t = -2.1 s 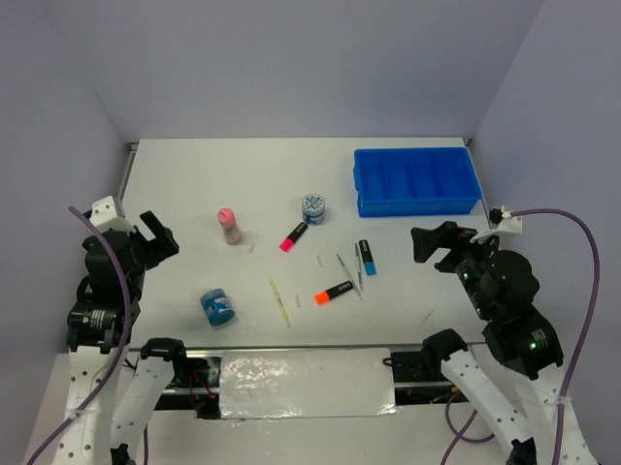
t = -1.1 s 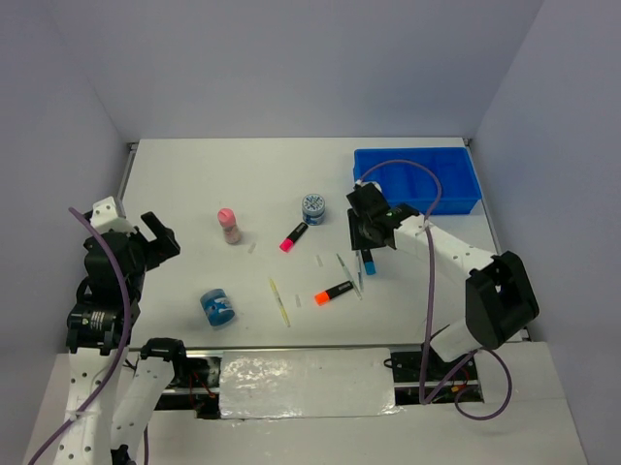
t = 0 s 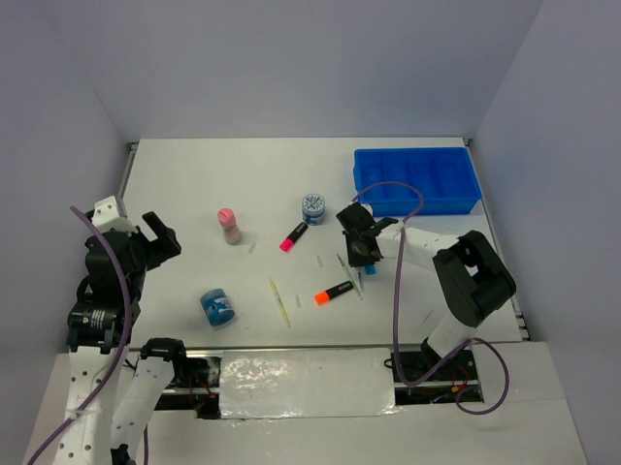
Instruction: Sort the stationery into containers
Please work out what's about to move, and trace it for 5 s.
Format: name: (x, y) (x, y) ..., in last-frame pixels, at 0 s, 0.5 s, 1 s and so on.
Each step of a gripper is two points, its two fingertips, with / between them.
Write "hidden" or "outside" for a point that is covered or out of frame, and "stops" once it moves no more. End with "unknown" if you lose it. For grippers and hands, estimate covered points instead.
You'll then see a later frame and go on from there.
blue pen: (359, 267) (369, 253) (378, 238) (376, 243) (374, 249) (373, 249) (372, 250) (371, 250) stops
clear pen cap: (251, 248) (251, 248) (251, 248) (251, 248) (250, 249) (247, 254) (243, 260) stops
robot's left gripper: (136, 244)/(171, 230) (151, 239)/(185, 225) (242, 234)/(273, 234) (249, 237)/(266, 239) (248, 245)/(263, 247) (249, 245)/(261, 247) (244, 248)/(267, 250) (247, 250)/(272, 247) (227, 265)/(247, 255) (231, 260)/(249, 250) (236, 262)/(248, 255)
robot's right gripper: (356, 264)/(360, 264) (360, 254)/(362, 254) (377, 232)/(379, 232) (372, 243)/(374, 243) (371, 245)/(373, 245) (370, 246)/(372, 246) (369, 246)/(371, 246) (369, 247)/(371, 247) (367, 249)/(368, 248) stops

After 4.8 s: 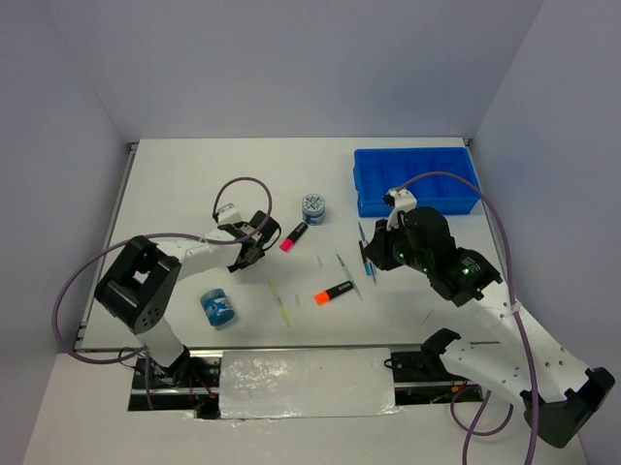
blue pen: (367, 253) (367, 253) (359, 256) (335, 272) (314, 278) (306, 271) (303, 266) (302, 262) stops
clear pen cap: (240, 264) hidden hidden (295, 218) (297, 221) (297, 220) (297, 221) (296, 222) (293, 221) stops
robot's left gripper: (233, 262)/(249, 253) (241, 259)/(245, 257) (259, 259)/(261, 257) (287, 214)/(289, 213) (295, 218)/(296, 219) (296, 216)/(297, 217) (296, 219)/(297, 219) (295, 220)/(296, 221) (291, 219)/(292, 219) stops
robot's right gripper: (365, 250)/(367, 249) (364, 250)/(366, 249) (357, 255)/(359, 254) (334, 267)/(335, 266) (310, 277)/(311, 276) (304, 268)/(305, 267) (301, 263)/(302, 262) (301, 259)/(302, 258) stops

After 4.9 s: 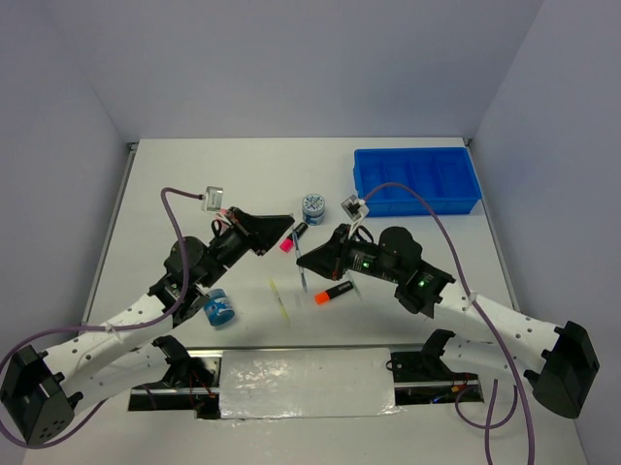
robot's left gripper: (290, 217)/(292, 218) (287, 217)/(288, 217) (285, 216)/(287, 217) (287, 217)/(289, 218) (287, 217)/(289, 217) (288, 217)/(289, 217) (288, 218)/(290, 218) (293, 223)/(295, 223) (299, 223)/(300, 224) (299, 228)/(300, 230) (294, 225)/(305, 237)
robot's right gripper: (298, 259)/(298, 258) (296, 260)/(297, 259) (295, 262)/(296, 261) (295, 259)/(296, 258) (296, 255)/(297, 255) (294, 251)/(295, 250) (292, 247)/(293, 246) (292, 247)/(293, 246) (290, 247)/(291, 245) (286, 248)/(286, 248) (286, 251)/(287, 249)

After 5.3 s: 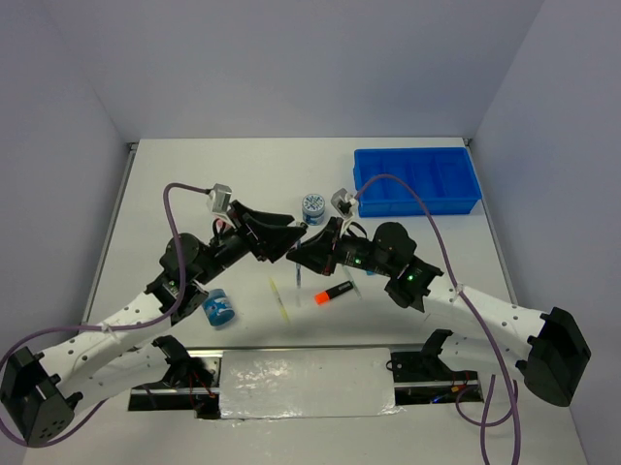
blue pen: (298, 256) (299, 255) (294, 247) (289, 236) (296, 223) (350, 189) (376, 163) (376, 168) (374, 175) hidden (377, 182)
clear pen cap: (298, 225) hidden hidden hidden hidden hidden hidden hidden hidden hidden (373, 166)
robot's left gripper: (292, 217)/(304, 228) (300, 222)/(303, 225) (296, 212)/(297, 214) (287, 205)/(288, 206) (278, 186)/(304, 191) (221, 213)/(255, 205) (224, 243)/(258, 241) (233, 247)/(266, 248) (234, 248)/(267, 248) (225, 252)/(260, 253) (217, 260)/(251, 263)
robot's right gripper: (287, 253)/(288, 251) (287, 254)/(288, 253) (283, 240)/(284, 238) (277, 232)/(278, 230) (279, 225)/(281, 223) (349, 177)/(351, 178) (376, 165)/(378, 165) (372, 167)/(378, 167) (367, 162)/(383, 163) (330, 240)/(350, 233) (340, 268)/(353, 263)

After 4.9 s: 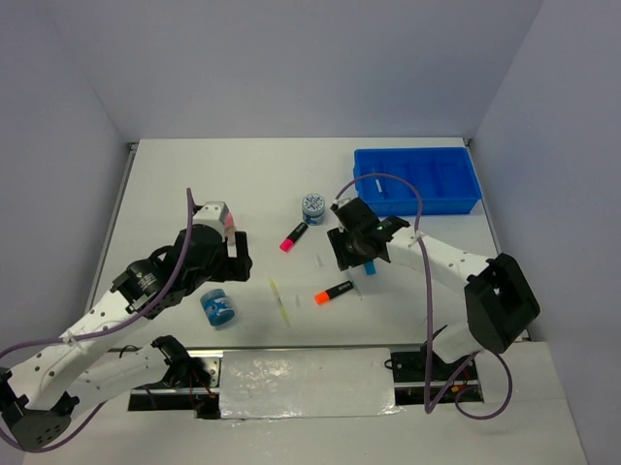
green pen: (349, 276) (349, 276) (352, 273) (367, 263) (383, 252) (383, 249) (371, 254) (344, 265) (306, 283) (303, 277) (302, 273)
clear pen cap: (319, 261) (319, 261) (319, 261) (319, 261) (319, 261) (316, 247) (311, 222) (288, 202) (293, 226) stops
robot's left gripper: (216, 259)/(250, 261) (220, 262)/(254, 266) (226, 262)/(259, 266) (285, 255)/(312, 253) (309, 255)/(326, 252) (311, 260)/(323, 259) (319, 259)/(319, 259) (287, 200)/(287, 200) (292, 225)/(292, 225) stops
robot's right gripper: (340, 265)/(354, 260) (341, 276)/(351, 271) (349, 268)/(349, 268) (384, 224)/(384, 224) (391, 237)/(391, 237) (391, 240)/(391, 240) (384, 243)/(384, 243) (341, 261)/(341, 261) (303, 278)/(303, 278) (300, 271)/(300, 271) (299, 267)/(299, 267)

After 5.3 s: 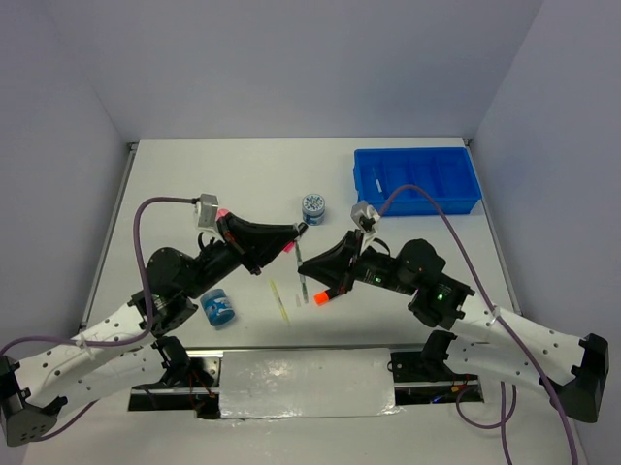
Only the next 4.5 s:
green pen: (301, 270) (302, 266) (300, 257) (299, 256) (298, 260) (296, 262) (296, 263) (295, 264) (294, 260) (300, 230)
clear pen cap: (296, 231) (296, 231) (295, 225) (297, 225) (297, 230) hidden hidden hidden hidden (300, 192)
robot's left gripper: (296, 229)/(296, 229) (296, 230)/(296, 230) (297, 226)/(301, 232) (303, 235)/(305, 238) (303, 239)/(307, 246) (297, 217)/(305, 230) (303, 226)/(305, 229) (302, 234)/(303, 236) (297, 225)/(298, 227) (267, 196)/(300, 203)
robot's right gripper: (299, 265)/(299, 265) (300, 260)/(300, 260) (300, 252)/(300, 252) (295, 250)/(296, 247) (288, 260)/(288, 259) (287, 264)/(287, 262) (286, 262)/(287, 260) (286, 265)/(287, 263) (284, 259)/(285, 257) (280, 234)/(281, 232)

